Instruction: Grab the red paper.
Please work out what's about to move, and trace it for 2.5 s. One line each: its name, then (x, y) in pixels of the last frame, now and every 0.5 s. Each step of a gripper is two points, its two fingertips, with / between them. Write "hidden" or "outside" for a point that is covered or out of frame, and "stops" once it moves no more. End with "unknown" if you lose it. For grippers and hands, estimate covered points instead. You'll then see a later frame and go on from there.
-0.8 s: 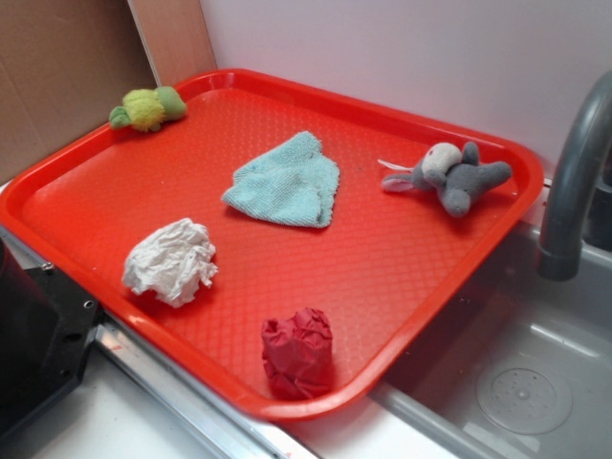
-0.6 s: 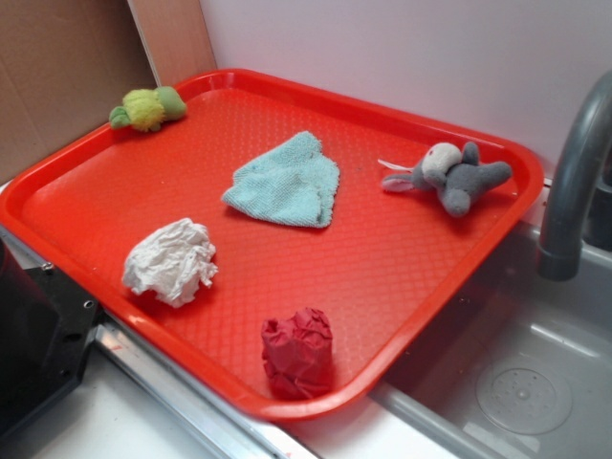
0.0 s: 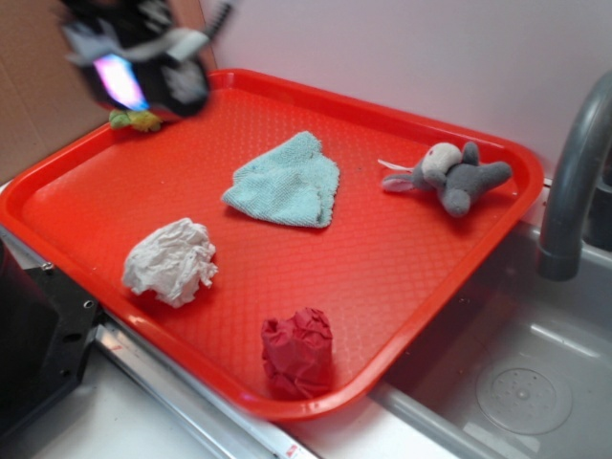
crumpled red paper: (297, 353) (297, 353) (297, 353) (297, 341) (297, 320) (253, 192)
robot's right gripper: (158, 124)/(205, 129) (285, 288)/(310, 336) (287, 313)/(291, 391) (294, 315)/(297, 390) (280, 307)/(289, 359) (199, 164)/(220, 201)

